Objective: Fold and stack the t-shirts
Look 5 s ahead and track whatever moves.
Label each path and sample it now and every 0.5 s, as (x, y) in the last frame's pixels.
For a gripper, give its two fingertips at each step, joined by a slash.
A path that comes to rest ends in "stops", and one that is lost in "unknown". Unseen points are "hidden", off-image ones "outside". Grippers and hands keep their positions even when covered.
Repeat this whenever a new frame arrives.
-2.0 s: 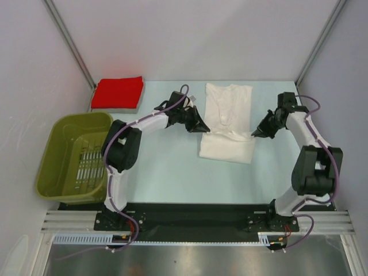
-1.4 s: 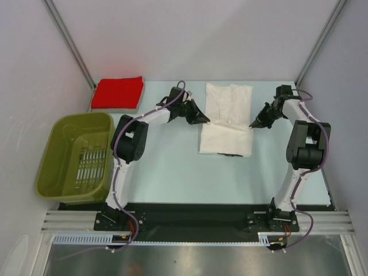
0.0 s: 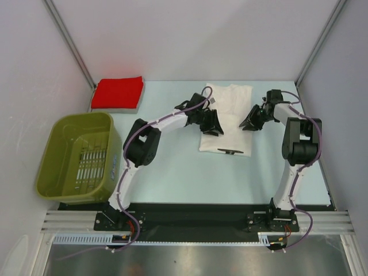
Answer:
white t-shirt with black print: (227, 120) (227, 120) (227, 120) (227, 120) (227, 120) (227, 120) (226, 124) (221, 135) (219, 137) (217, 132) (217, 127)
robot's left gripper: (218, 134)/(223, 133) (200, 142)/(211, 141) (192, 154)/(202, 149) (203, 155)/(208, 146) (201, 152)/(204, 144) (202, 149)/(203, 146) (203, 152)/(203, 152) (197, 174)/(197, 174) (195, 177)/(195, 177) (195, 136)/(195, 136) (191, 121)/(191, 121)
robot's right gripper: (241, 126)/(243, 129) (245, 119)/(255, 127) (249, 146)/(257, 157) (245, 151)/(249, 162) (248, 147)/(250, 157) (247, 149)/(249, 157) (251, 158)/(251, 158) (251, 174)/(251, 174) (254, 169)/(254, 169) (250, 129)/(250, 129) (241, 108)/(241, 108)

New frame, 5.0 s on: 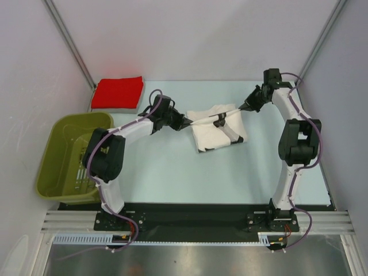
white t-shirt with black print: (217, 128) (217, 124) (215, 121) (215, 120) stops
robot's left gripper: (192, 122)/(192, 122) (189, 114)/(189, 114) (187, 108)/(187, 108) (189, 108)/(189, 108) (185, 103)/(188, 97) (192, 99)/(197, 93) (206, 112)/(210, 107) (200, 107)/(206, 101) (212, 131)/(219, 127) (197, 133)/(204, 129) (181, 129)/(190, 124)
robot's right gripper: (241, 109)/(241, 109) (237, 100)/(237, 100) (234, 98)/(234, 98) (235, 98)/(235, 98) (240, 93)/(242, 96) (236, 89)/(240, 95) (229, 96)/(230, 99) (243, 84)/(245, 89) (226, 124)/(226, 126) (247, 130)/(247, 133) (232, 114)/(246, 116)

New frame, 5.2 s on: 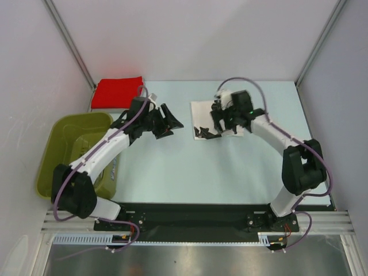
white t-shirt with black print: (217, 118) (217, 118) (217, 118) (217, 118) (217, 118) (217, 118) (215, 119) (195, 117) (169, 113) (146, 97) (134, 90)
robot's left gripper: (173, 132)/(182, 126) (157, 139)/(166, 127) (152, 141)/(159, 125) (160, 137)/(169, 120) (182, 123)/(188, 107) (194, 124)/(199, 109) (199, 116)/(202, 108) (193, 112)/(194, 112) (165, 91)/(166, 91) (148, 77)/(149, 77) (136, 68)/(136, 68)
robot's right gripper: (216, 128)/(231, 119) (210, 143)/(211, 130) (204, 137)/(205, 128) (205, 131)/(205, 131) (208, 128)/(208, 128) (210, 122)/(210, 122) (210, 122)/(210, 122) (209, 142)/(220, 127) (218, 154)/(231, 140) (219, 162)/(231, 148) (216, 165)/(227, 151)

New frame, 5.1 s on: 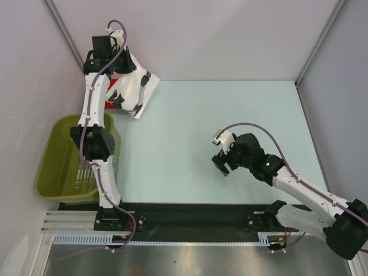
white t-shirt with black print: (133, 89) (131, 85) (126, 80) (130, 79) (130, 81) (130, 83) (127, 86) (123, 87) (121, 87) stops
robot's left gripper: (135, 67)/(136, 67) (129, 64)/(129, 64) (122, 57)/(122, 57) (125, 55)/(125, 55) (127, 56)/(127, 56) (128, 62)/(128, 62) (124, 65)/(125, 65) (117, 65)/(118, 65) (113, 66)/(113, 66) (109, 67)/(110, 67) (106, 71)/(108, 71)
robot's right gripper: (216, 165)/(227, 151) (215, 167)/(225, 153) (213, 167)/(223, 153) (209, 167)/(219, 153) (208, 168)/(218, 153) (207, 169)/(217, 155) (205, 167)/(215, 154) (202, 166)/(212, 152) (200, 166)/(210, 153) (199, 166)/(208, 153) (197, 164)/(206, 151)

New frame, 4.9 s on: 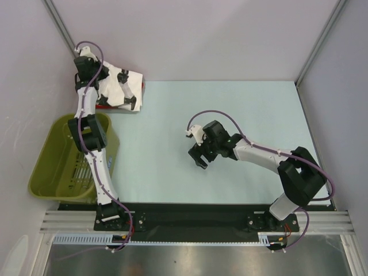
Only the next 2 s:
robot's left gripper: (107, 70)/(107, 69) (94, 69)/(109, 63) (134, 69)/(150, 65) (171, 158)/(180, 155) (171, 162)/(165, 162)
robot's right gripper: (197, 164)/(206, 151) (197, 166)/(206, 153) (204, 166)/(219, 156) (220, 170)/(232, 173) (223, 166)/(227, 174)

